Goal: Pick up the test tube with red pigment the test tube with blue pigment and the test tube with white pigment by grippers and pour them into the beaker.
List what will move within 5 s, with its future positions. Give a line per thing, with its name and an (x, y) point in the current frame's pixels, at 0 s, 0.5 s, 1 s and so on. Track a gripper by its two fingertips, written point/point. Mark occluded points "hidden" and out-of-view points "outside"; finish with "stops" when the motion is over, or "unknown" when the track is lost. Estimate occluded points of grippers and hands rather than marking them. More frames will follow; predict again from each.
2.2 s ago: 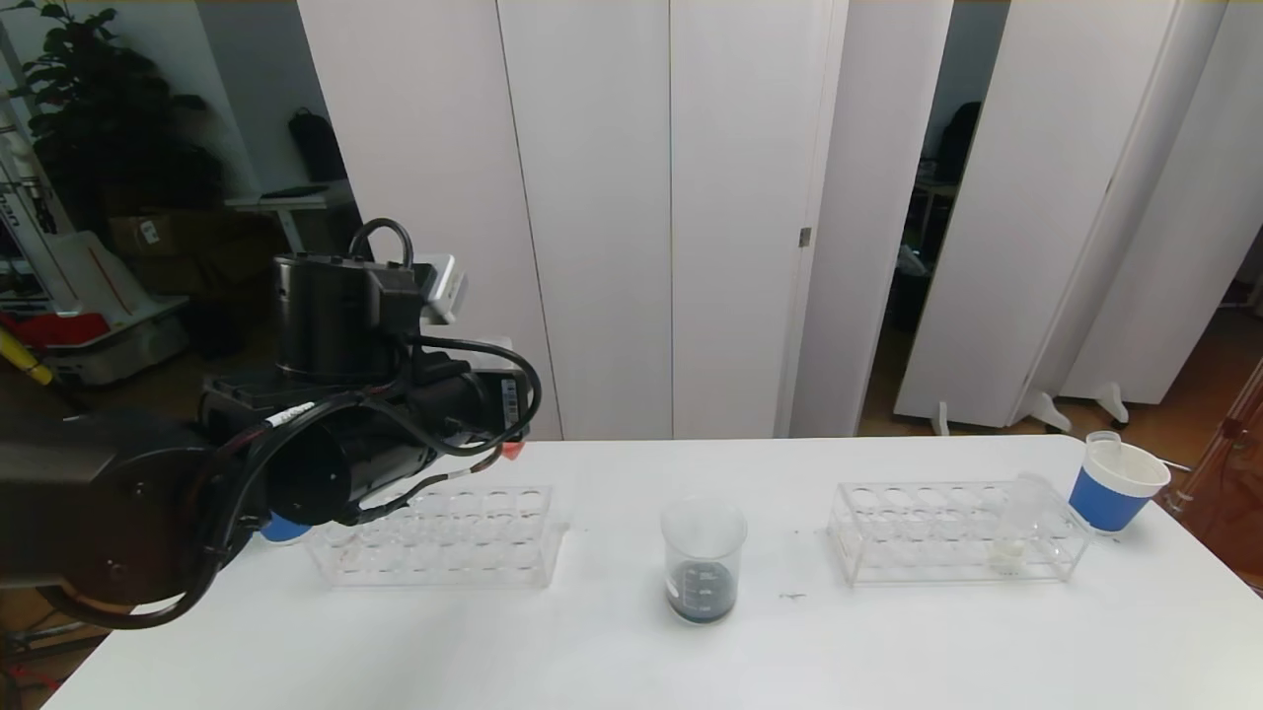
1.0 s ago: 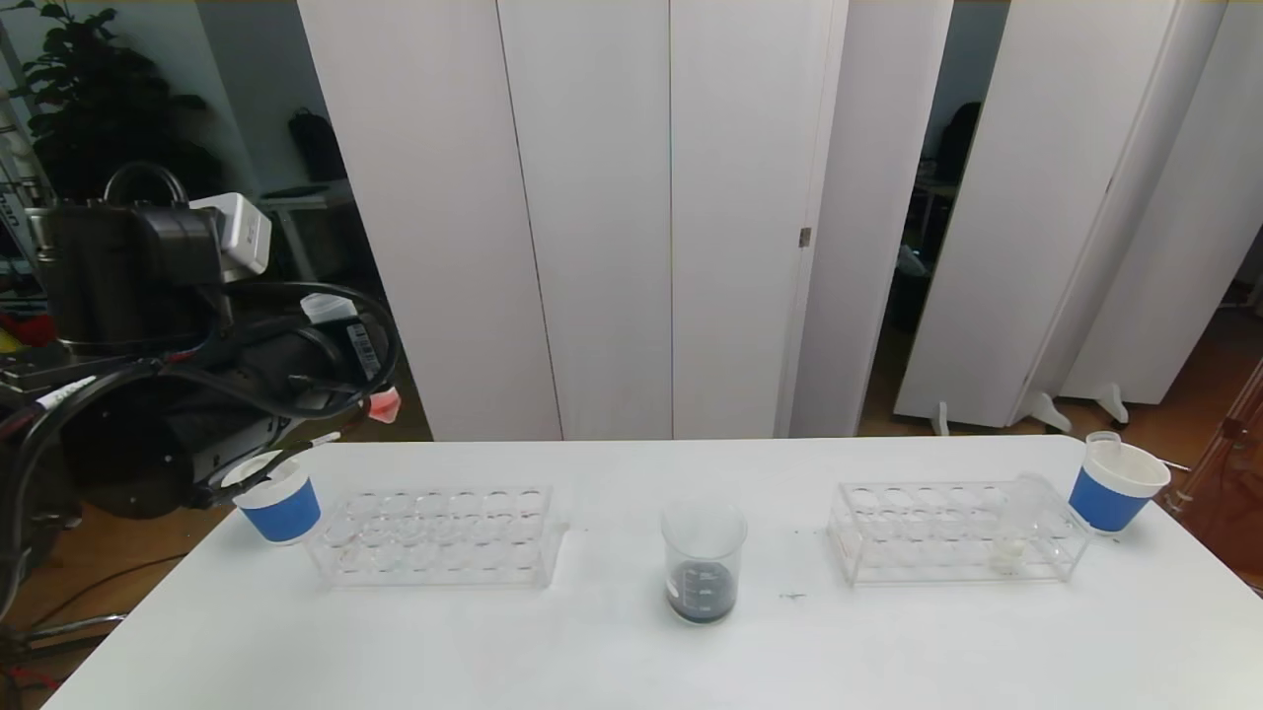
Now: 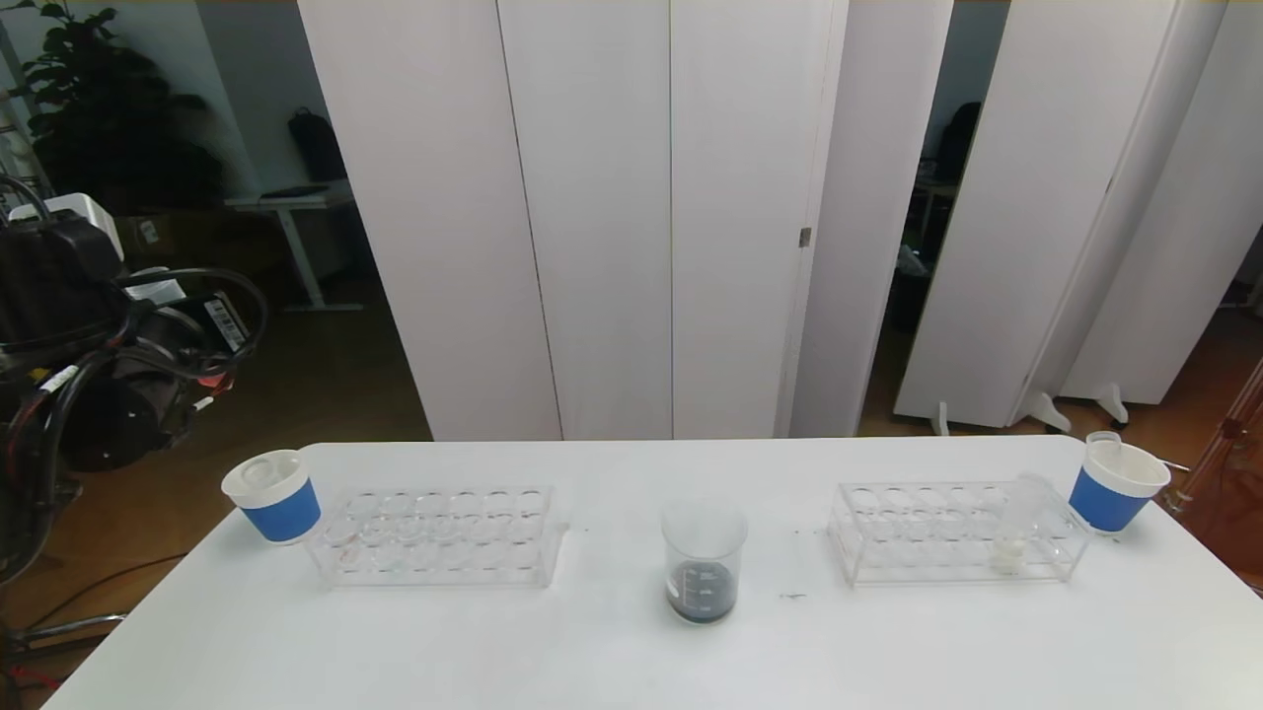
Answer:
test tube with red pigment: (189, 337) (241, 390) (263, 432) (268, 460) (266, 469) (264, 472) (264, 480) stops
robot's left gripper: (171, 323)/(211, 312) (225, 364)/(259, 354) (247, 403)/(278, 394) (246, 434)/(276, 425) (241, 442)/(271, 433) (224, 449)/(286, 430) (201, 450)/(302, 421) (185, 419)/(297, 391) (121, 406)/(266, 381) outside/(124, 432) outside

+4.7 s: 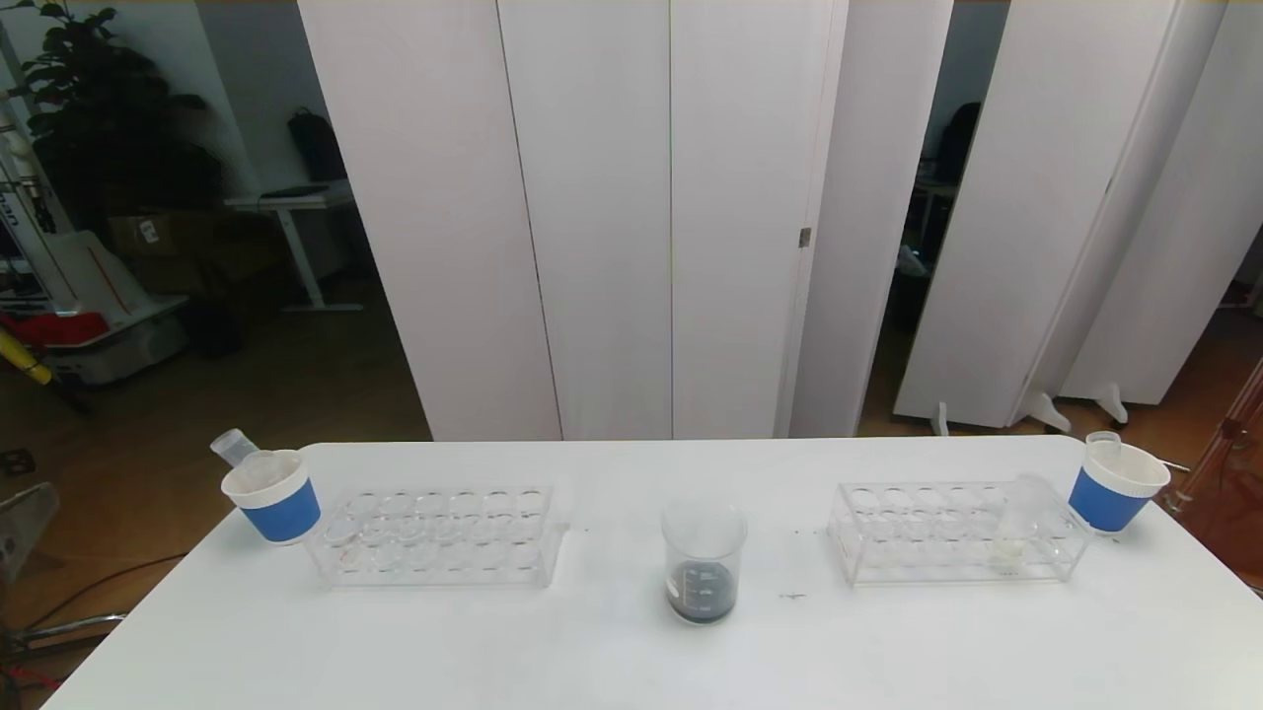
robot's left gripper: outside/(40, 488) outside outside outside outside stops

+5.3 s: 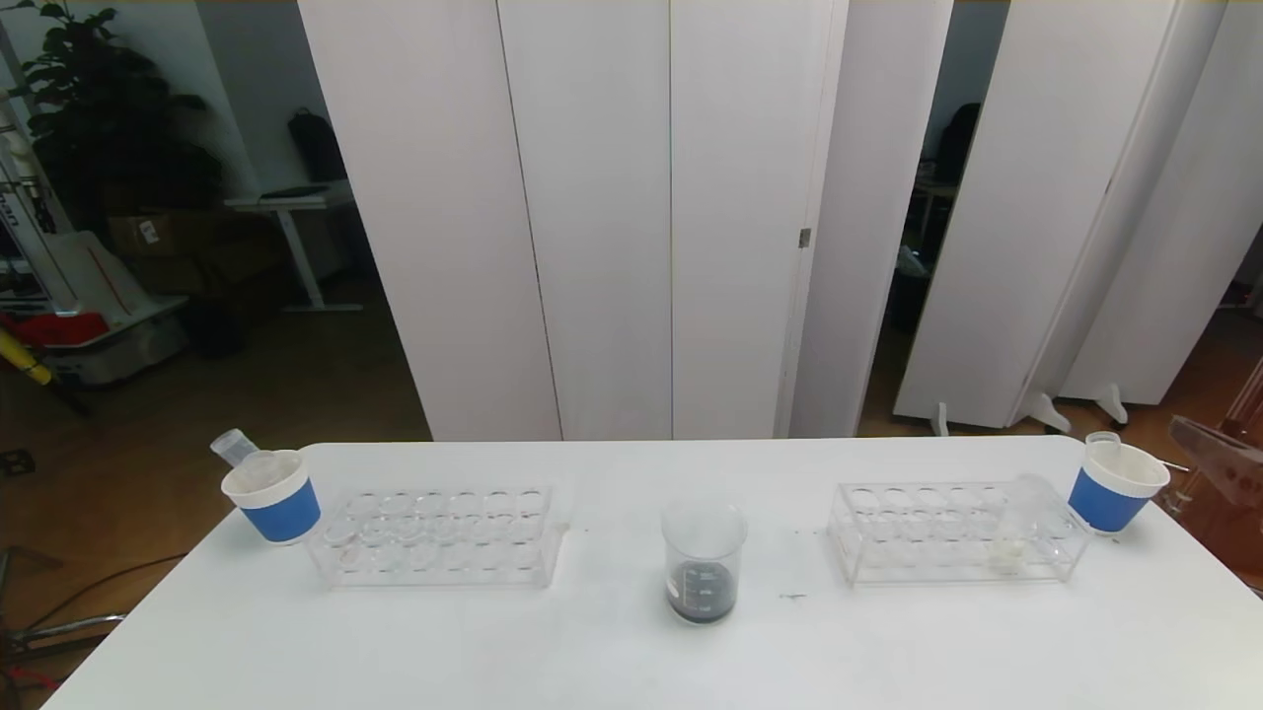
test tube with white pigment: (1018, 525) (1018, 525) (1018, 525) (1018, 525) (1018, 525) (1018, 525) (1018, 525) (1018, 525) (1018, 507) (1031, 472) (1036, 404)
robot's right gripper: (1173, 434)/outside (1085, 501)/(1203, 510) (1053, 534)/(1163, 543) (1012, 509)/(1112, 515) (968, 503)/(1058, 505) (965, 501)/(1054, 503) (992, 495)/(1018, 495) (991, 494)/(1019, 494) (994, 477)/(1021, 478) (1008, 445)/(1037, 445) (1007, 378)/(1035, 377)

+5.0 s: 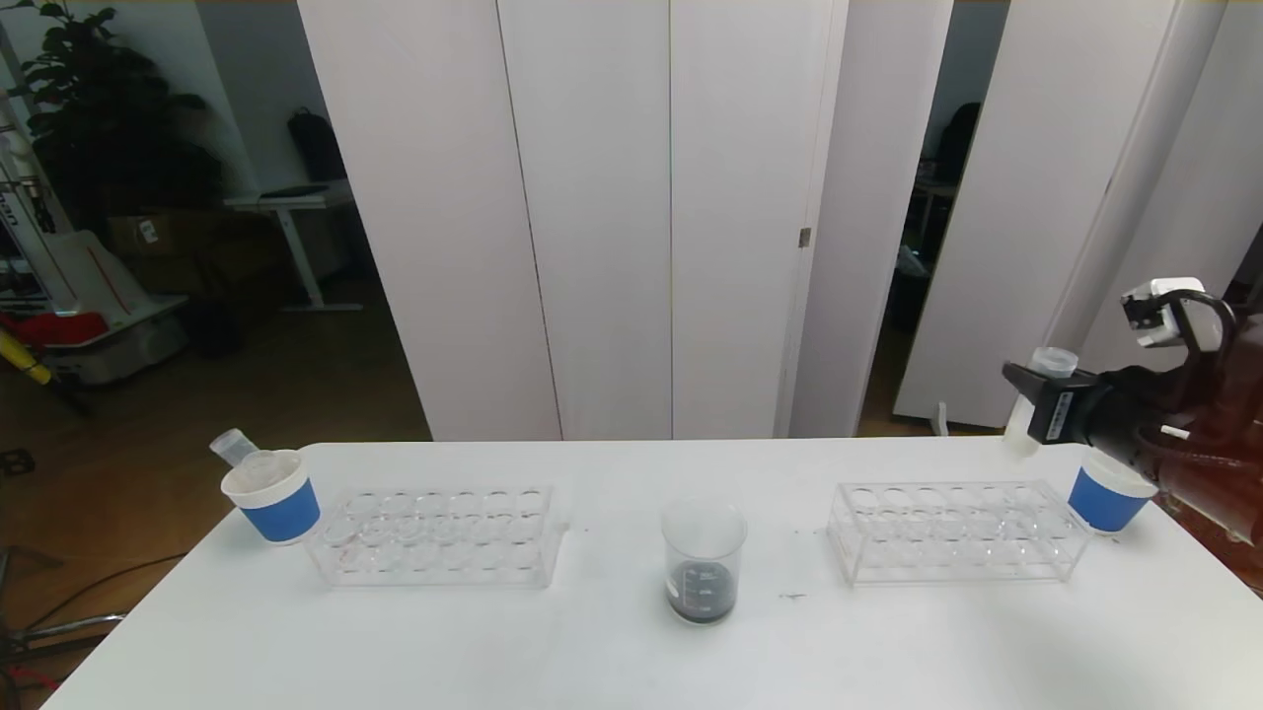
test tube with white pigment: (1036, 404) (999, 315) (911, 289) (820, 299) (772, 314) (729, 330) (736, 368) (723, 400) (725, 400) (717, 395) (712, 391)
robot's right gripper: (1007, 378)/(1035, 377) (971, 290)/(994, 285) (884, 268)/(903, 260) (788, 280)/(806, 268) (722, 303)/(739, 283) (696, 331)/(711, 304) (707, 380)/(716, 348) (698, 413)/(703, 381) (703, 411)/(706, 380) (693, 410)/(695, 381) (687, 409)/(689, 381)

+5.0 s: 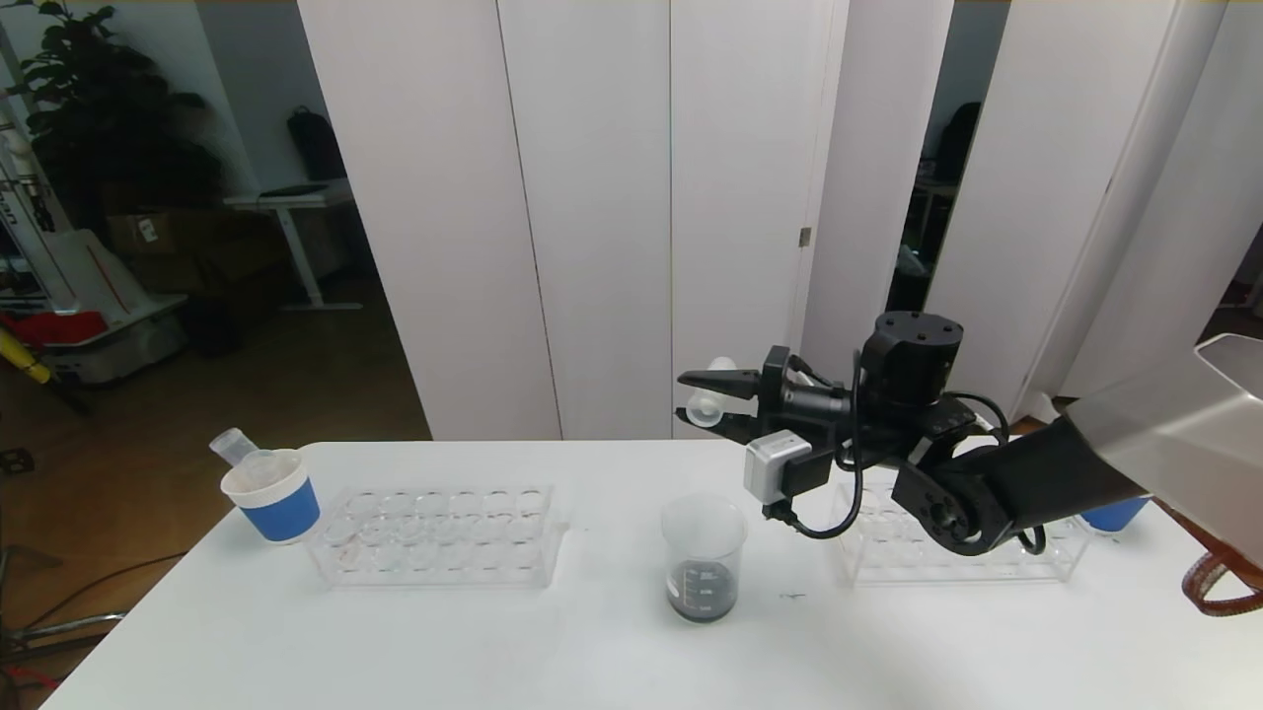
test tube with white pigment: (712, 391) (708, 382) (707, 381) (704, 375) (695, 373) (698, 366) (702, 353) (743, 329) (799, 314) (835, 350) (875, 386)
robot's right gripper: (687, 409)/(689, 381) (684, 401)/(685, 374) (681, 400)/(682, 374) (680, 393)/(680, 367) (670, 392)/(670, 366) (672, 387)/(672, 360) (674, 374)/(675, 347) (706, 346)/(711, 313) (771, 314)/(789, 284) (815, 315)/(843, 302) (839, 375)/(867, 371)

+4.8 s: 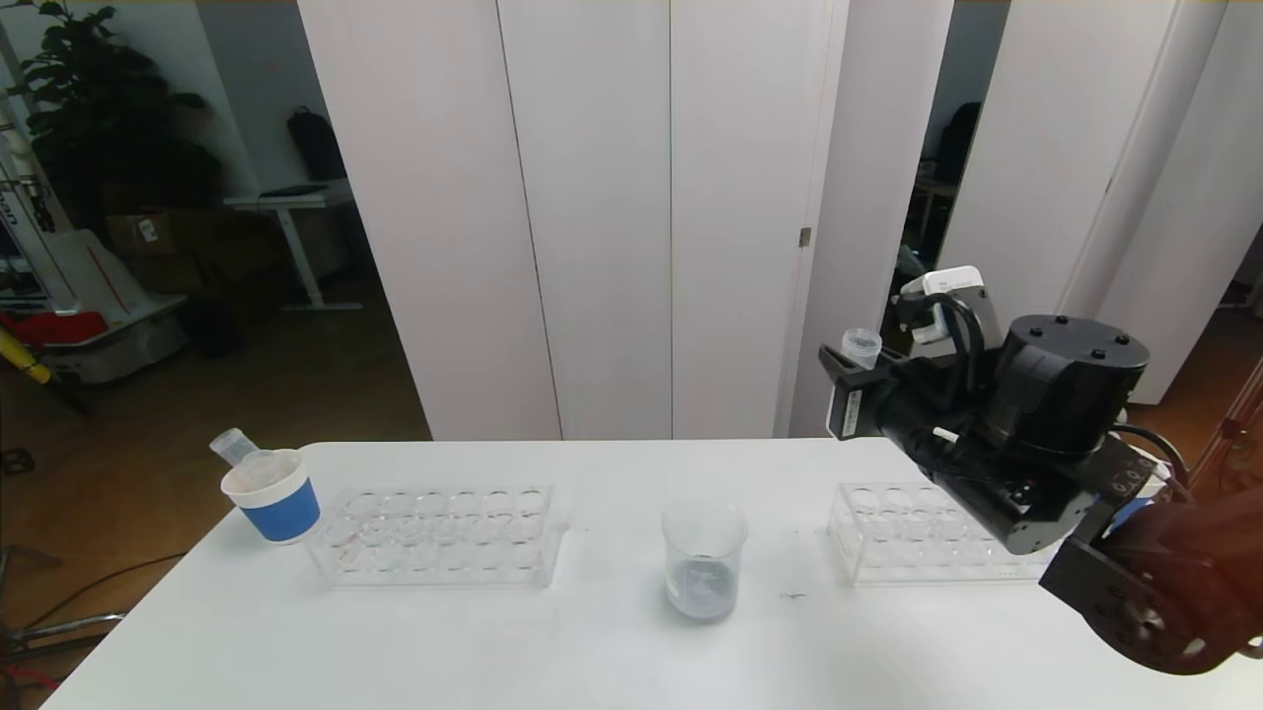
test tube with white pigment: (849, 381) (914, 394) (1062, 380) hidden hidden (1188, 410) (1171, 430) (1149, 454) (1131, 476) stops
robot's right gripper: (826, 355)/(854, 349) (875, 377)/(904, 374) (1025, 351)/(1060, 352) (1226, 332)/outside outside (1200, 375)/(1233, 385) (1140, 411)/(1170, 421) (1132, 431)/(1162, 441) (1108, 417)/(1206, 448) (1140, 366)/(1249, 389) outside

